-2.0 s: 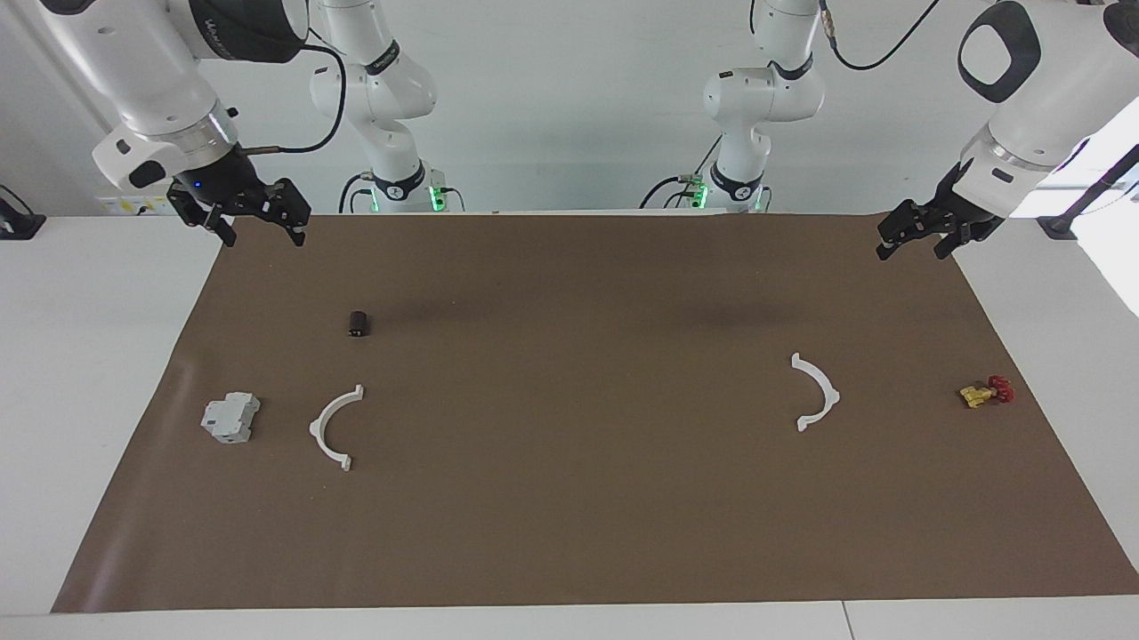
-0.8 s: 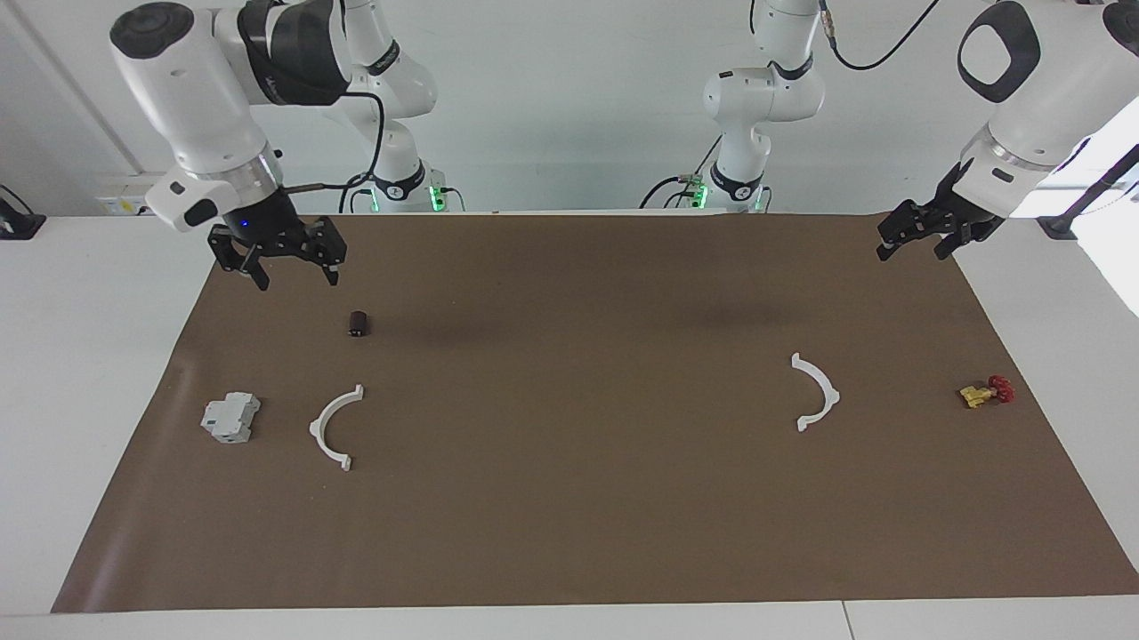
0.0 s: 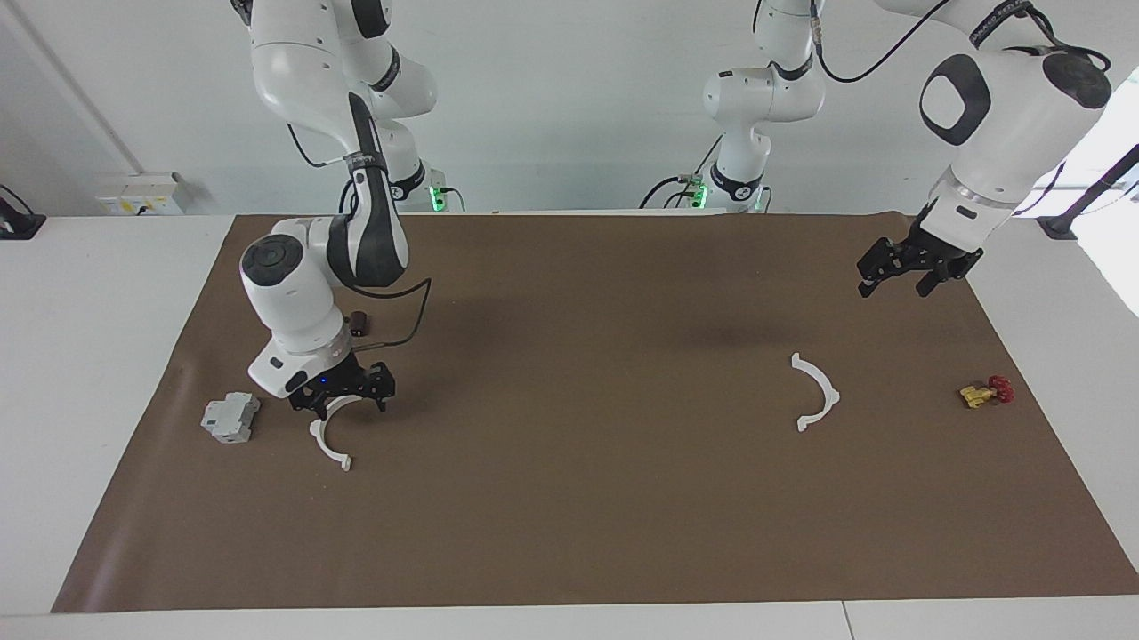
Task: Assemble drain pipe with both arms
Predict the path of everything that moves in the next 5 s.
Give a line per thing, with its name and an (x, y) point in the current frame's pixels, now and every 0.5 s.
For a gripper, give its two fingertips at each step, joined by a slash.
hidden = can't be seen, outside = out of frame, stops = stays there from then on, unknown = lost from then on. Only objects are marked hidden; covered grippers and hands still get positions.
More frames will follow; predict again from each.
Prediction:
white half-ring pipe clamp: (333, 427) (333, 427) (333, 427) (350, 424) (479, 407) (568, 397) stops
white half-ring pipe clamp: (817, 391) (817, 391) (817, 391) (817, 391) (815, 393) (827, 382) (847, 359) (850, 353) (792, 356) (708, 372) (653, 394)
robot's left gripper: (860, 310)/(913, 309) (832, 379)/(879, 378) (817, 396)/(863, 399) (814, 394)/(849, 397) (826, 401)/(837, 402) (840, 383)/(851, 384) (864, 357)/(876, 357) (861, 357)/(873, 357) (811, 362)/(822, 362) (712, 371)/(724, 370) (660, 399)/(671, 398)
robot's right gripper: (303, 420)/(357, 411) (297, 430)/(342, 422) (300, 436)/(333, 431) (313, 435)/(325, 433) (461, 417)/(473, 414) (542, 408)/(553, 406) (544, 410)/(558, 407) (483, 400)/(537, 394) (335, 283)/(399, 286) (278, 239)/(343, 243) (266, 236)/(330, 239)

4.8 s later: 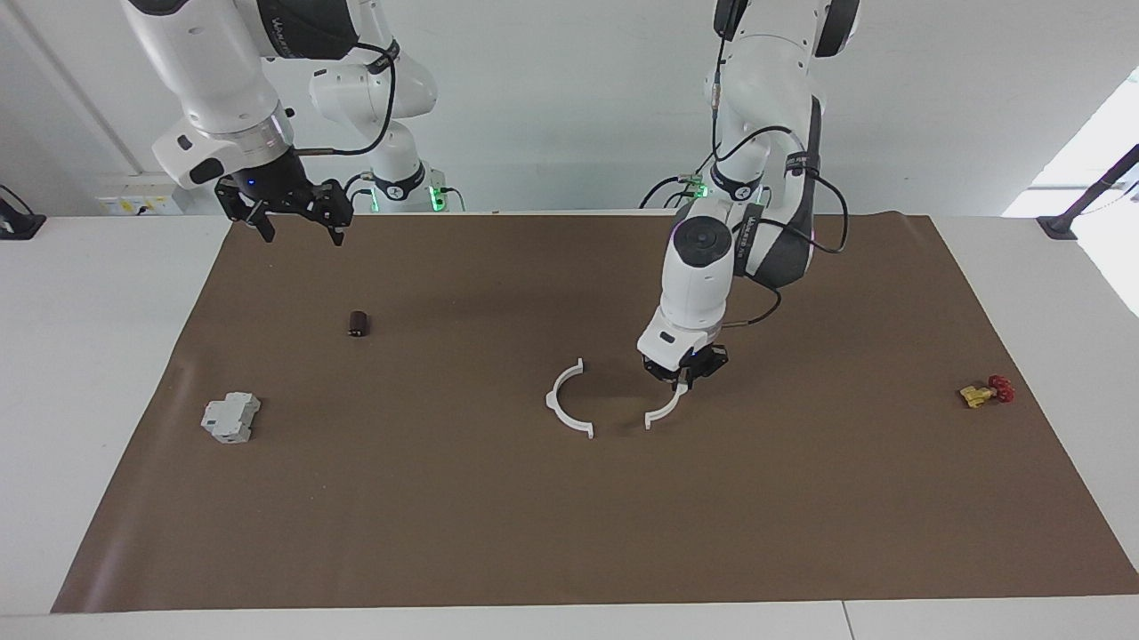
white half-ring pipe clamp: (666, 388) (638, 402) (622, 398) (612, 396) stops
robot's left gripper: (677, 388)/(688, 387) (649, 405)/(660, 404) (631, 402)/(642, 401) (625, 399)/(635, 399) (619, 397)/(629, 395) (614, 395)/(625, 393) (601, 395)/(642, 389) (650, 386)/(697, 376) (767, 345)/(815, 335) (860, 293)/(911, 287) (905, 268)/(959, 261)
robot's right gripper: (271, 236)/(335, 240) (262, 236)/(326, 239) (237, 234)/(302, 238) stops

